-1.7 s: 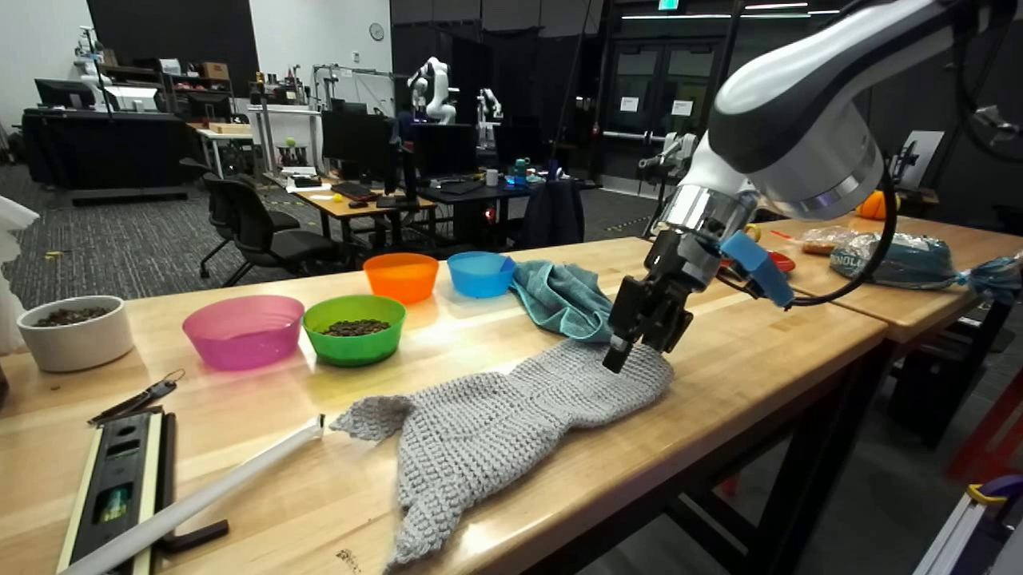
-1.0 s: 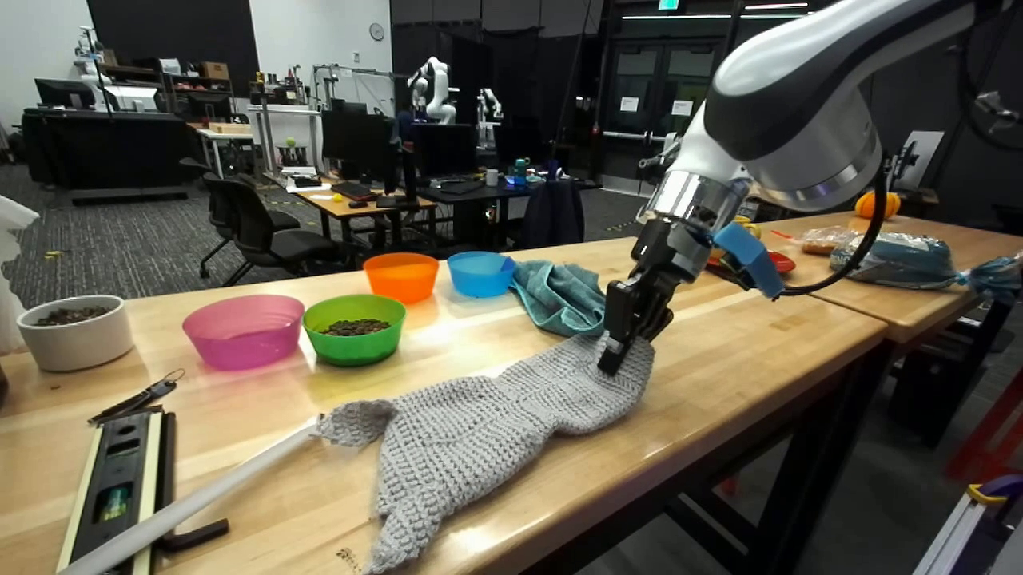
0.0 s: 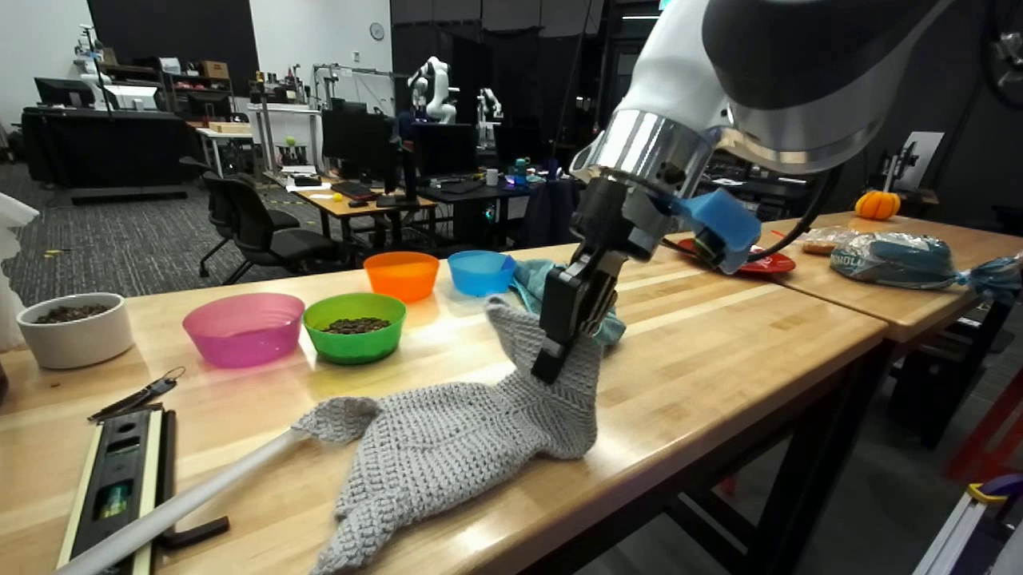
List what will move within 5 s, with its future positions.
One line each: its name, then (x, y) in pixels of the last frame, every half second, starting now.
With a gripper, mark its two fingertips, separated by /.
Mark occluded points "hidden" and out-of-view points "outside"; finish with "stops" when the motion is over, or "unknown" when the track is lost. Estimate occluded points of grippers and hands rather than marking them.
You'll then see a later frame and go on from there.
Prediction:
grey knitted cloth: (464, 430) (438, 439) (413, 448) (395, 451) (383, 454) stops
gripper: (543, 382)/(541, 383) (482, 397)/(479, 398) (425, 431)/(421, 433) (373, 444)/(366, 447) (347, 438)/(290, 466) (343, 441)/(228, 487) (417, 410)/(339, 445) (491, 343)/(449, 362) (546, 305)/(516, 319) (580, 273)/(551, 278) (605, 259)/(577, 258)

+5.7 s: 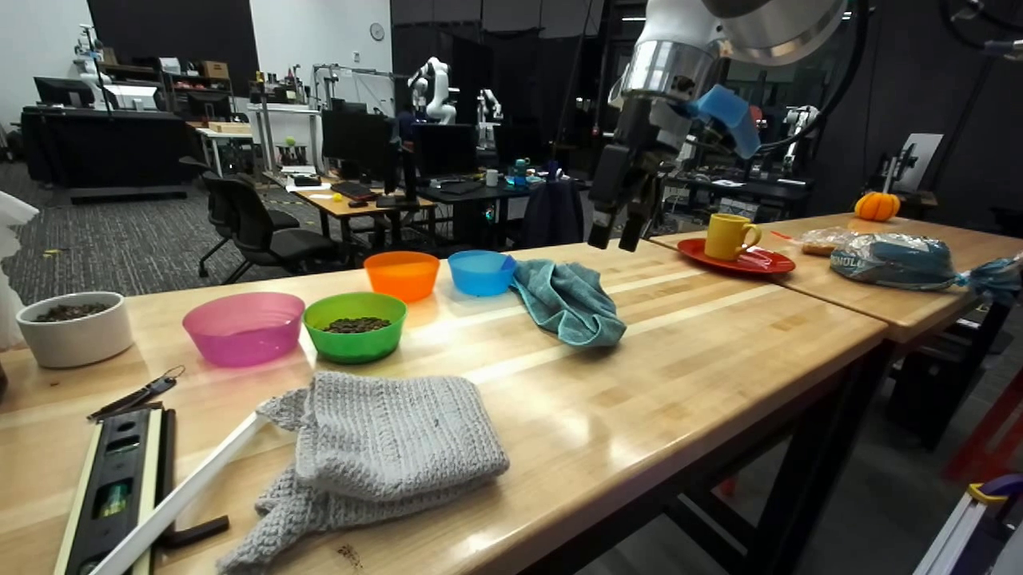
gripper: (624, 254)/(597, 251) (624, 254)/(597, 252) (621, 263)/(593, 262) (603, 285)/(576, 293) (589, 311)/(566, 330) (593, 328)/(573, 353) (595, 345)/(580, 368) (590, 358)/(586, 365) (587, 352)/(587, 352) (580, 330)/(571, 340) (576, 325)/(555, 347)

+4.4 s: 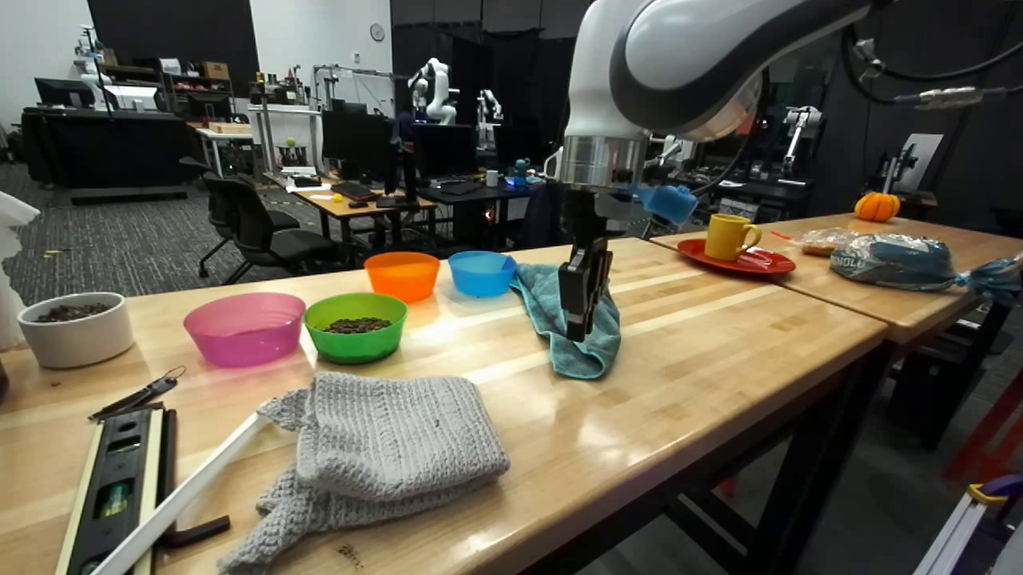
gripper: (581, 335)/(575, 342) (577, 325)/(558, 344) (572, 332)/(544, 365) (574, 330)/(543, 372) (573, 332)/(544, 376) (572, 319)/(545, 364) (581, 324)/(559, 363) (577, 342)/(571, 353) (574, 341)/(573, 342) (573, 288)/(572, 289) (585, 291)/(578, 296)

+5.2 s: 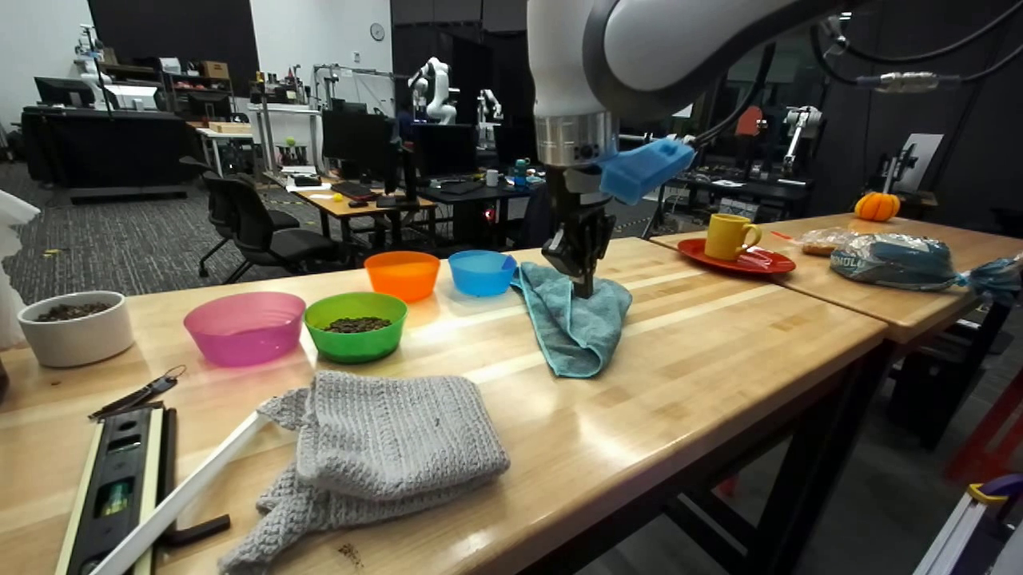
teal towel: (574, 315) (574, 315) (574, 315) (574, 315) (574, 315) (574, 315) (574, 315) (575, 314) (576, 309) (574, 290) (575, 252)
gripper: (583, 297)/(583, 298) (583, 309)/(568, 321) (591, 316)/(555, 345) (599, 340)/(563, 374) (581, 352)/(549, 389) (570, 350)/(541, 388) (560, 355)/(541, 379) (558, 367)/(557, 368) (563, 342)/(562, 343) (574, 249)/(573, 249) (579, 160)/(579, 160)

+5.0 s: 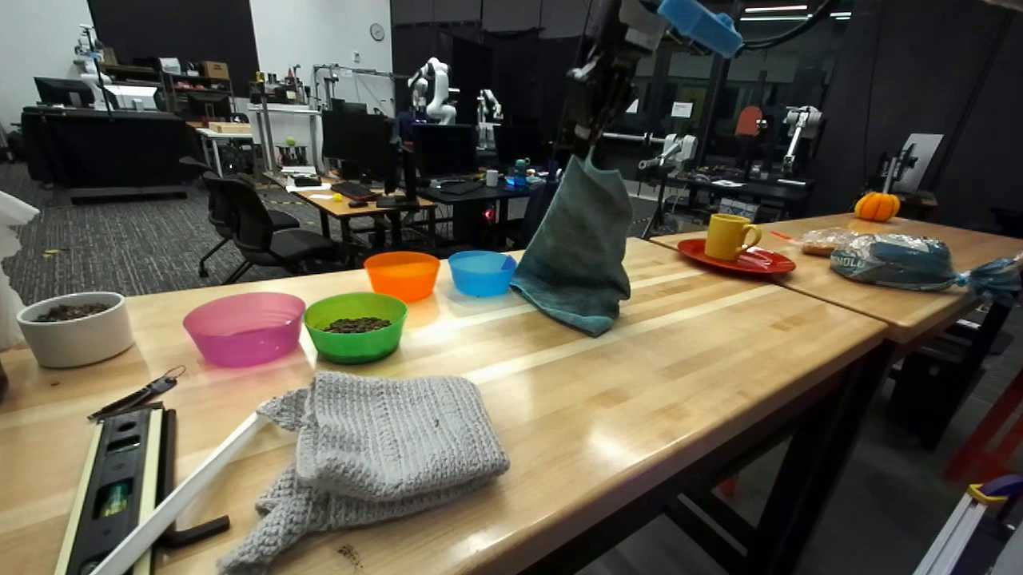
teal towel: (575, 252) (575, 222) (604, 199) (636, 175) (667, 152) (674, 150) (682, 148) (685, 149) (627, 172) (571, 167) (590, 174)
gripper: (579, 160)/(579, 160) (587, 90)/(586, 90) (599, 37)/(599, 37) (639, 15)/(638, 15) (674, 1)/(673, 1) outside (656, 10)/(655, 10) outside (625, 31)/(624, 31) (587, 15)/(586, 15) (610, 12)/(609, 11)

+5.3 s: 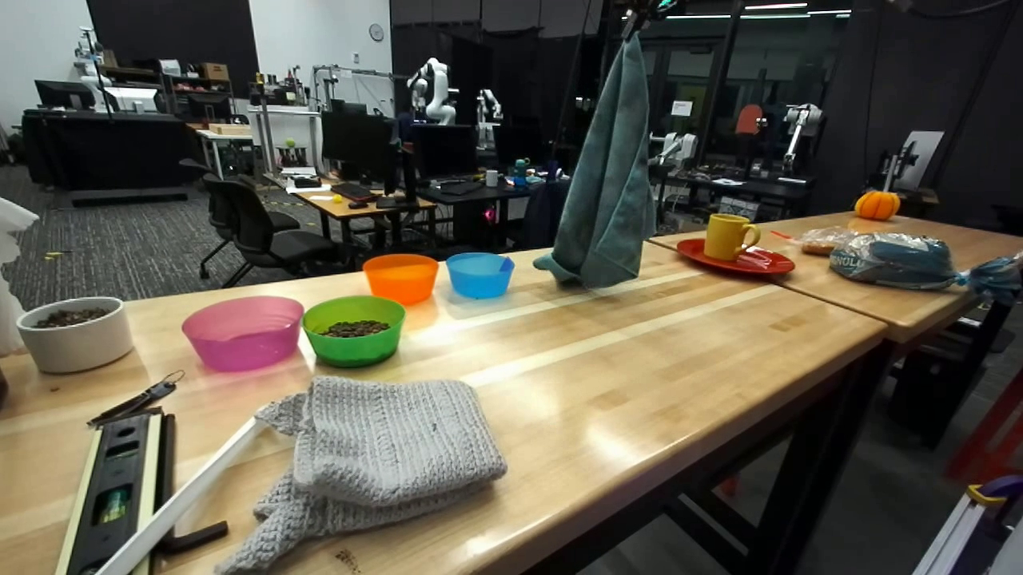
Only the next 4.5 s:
teal towel: (606, 179) (613, 154) (649, 144) (588, 144) (590, 135) (609, 124) (622, 119) (523, 148) (545, 144) (595, 134)
gripper: (628, 41)/(627, 41) (641, 24)/(640, 23) (665, 3)/(665, 3) outside outside outside outside outside outside outside

